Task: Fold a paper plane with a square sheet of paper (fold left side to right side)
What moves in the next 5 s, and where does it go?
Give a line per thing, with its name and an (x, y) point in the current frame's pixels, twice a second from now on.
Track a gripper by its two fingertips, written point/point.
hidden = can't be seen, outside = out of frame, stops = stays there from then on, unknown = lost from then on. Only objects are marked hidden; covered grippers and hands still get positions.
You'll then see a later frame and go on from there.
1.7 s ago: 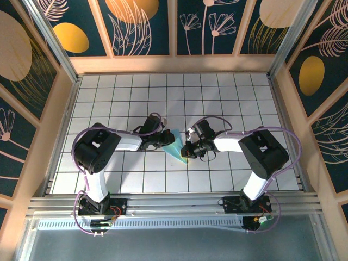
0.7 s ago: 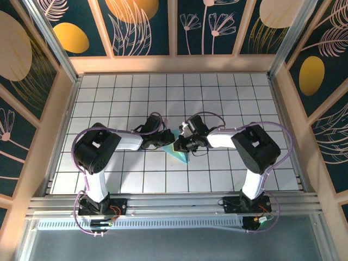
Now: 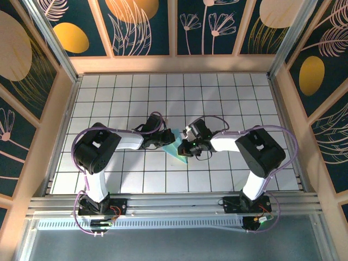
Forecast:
light blue paper: (174, 143) (174, 143) (174, 143) (174, 143) (174, 143) (173, 143) (173, 143) (175, 135) (174, 119) (174, 109) (176, 108)
robot's left gripper: (173, 139)/(173, 139) (173, 139)/(173, 139) (173, 139)/(173, 139) (173, 139)/(173, 139) (173, 139)/(173, 139) (173, 128)/(176, 127) (157, 130)/(161, 128) (149, 125)/(157, 121) (160, 104)/(163, 104) (171, 108)/(173, 108) (171, 106)/(171, 106)
robot's right gripper: (178, 154)/(178, 154) (180, 157)/(180, 157) (183, 160)/(183, 160) (184, 162)/(184, 162) (186, 165)/(186, 165) (185, 148)/(189, 149) (180, 147)/(183, 147) (182, 137)/(182, 137) (185, 114)/(185, 114) (180, 118)/(180, 118) (186, 115)/(188, 113)

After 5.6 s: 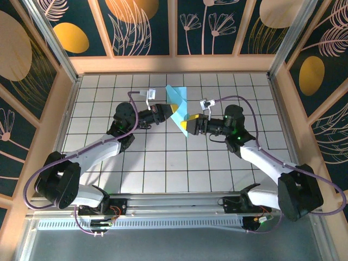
light blue paper: (178, 107) (181, 105) (182, 107) (184, 119) (187, 131) (187, 131) (188, 131) (189, 132) (186, 132) stops
robot's left gripper: (177, 106)/(177, 106) (177, 106)/(179, 107) (147, 103)/(155, 102) (120, 116)/(131, 112) (120, 117)/(131, 113) (135, 122)/(146, 118) (166, 126)/(173, 123) (176, 128)/(180, 126) (181, 123)/(181, 123) stops
robot's right gripper: (181, 123)/(184, 120) (183, 116)/(183, 116) (186, 111)/(186, 111) (187, 124)/(187, 124) (185, 137)/(189, 133) (185, 128)/(198, 125) (207, 119)/(221, 124) (217, 116)/(228, 122) (213, 114)/(223, 119) (198, 130)/(205, 129) (189, 133)/(192, 131)

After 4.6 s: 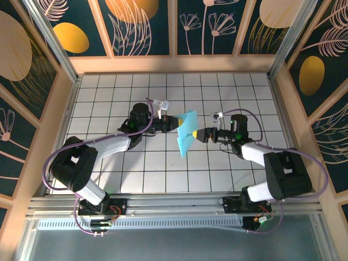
light blue paper: (187, 131) (185, 134) (186, 136) (186, 139) (187, 140) stops
robot's left gripper: (182, 121)/(182, 121) (180, 124)/(180, 124) (179, 128)/(179, 128) (171, 131)/(176, 131) (179, 136)/(186, 140) (186, 148)/(195, 154) (184, 148)/(189, 152) stops
robot's right gripper: (193, 133)/(200, 132) (189, 131)/(191, 130) (189, 130)/(191, 129) (191, 131)/(191, 131) (193, 129)/(194, 129) (194, 131)/(194, 131) (194, 131)/(194, 131) (194, 131)/(195, 132) (200, 127)/(203, 130) (198, 131)/(203, 135) (196, 135)/(197, 136)

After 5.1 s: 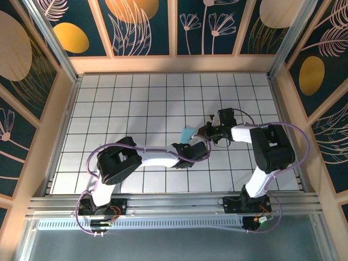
robot's right gripper: (197, 135)/(197, 135) (197, 135)/(197, 135) (196, 135)/(196, 135) (196, 135)/(196, 135) (196, 135)/(197, 135) (196, 134)/(197, 136) (200, 128)/(204, 132) (210, 128)/(215, 132) (208, 130)/(213, 135) (199, 132)/(204, 136) (195, 134)/(199, 138)

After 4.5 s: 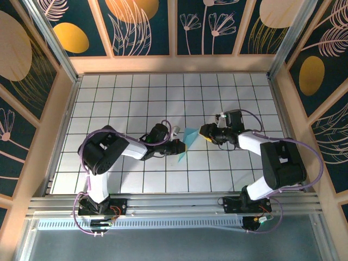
robot's left gripper: (186, 149)/(186, 149) (188, 148)/(188, 148) (188, 148)/(188, 148) (189, 147)/(189, 147) (187, 148)/(189, 146) (183, 144)/(185, 142) (185, 142)/(186, 142) stops
robot's right gripper: (199, 132)/(204, 136) (195, 134)/(199, 138) (192, 135)/(196, 139) (190, 135)/(195, 138) (190, 136)/(194, 139) (190, 136)/(194, 139) (190, 136)/(194, 139) (190, 136)/(194, 139) (190, 136)/(194, 139) (192, 133)/(196, 135) (193, 134)/(193, 135)

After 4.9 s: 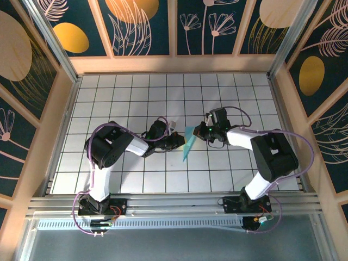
robot's left gripper: (185, 142)/(185, 142) (185, 142)/(185, 142) (185, 142)/(185, 142) (179, 140)/(182, 139) (186, 142)/(186, 142) (189, 146)/(189, 146) (188, 148)/(188, 148) stops
robot's right gripper: (194, 133)/(194, 134) (193, 137)/(193, 137) (193, 138)/(193, 138) (193, 139)/(193, 139) (193, 139)/(193, 139) (193, 139)/(193, 139) (193, 139)/(193, 139) (193, 139)/(193, 139) (193, 139)/(193, 139) (192, 133)/(192, 133) (189, 141)/(189, 141)

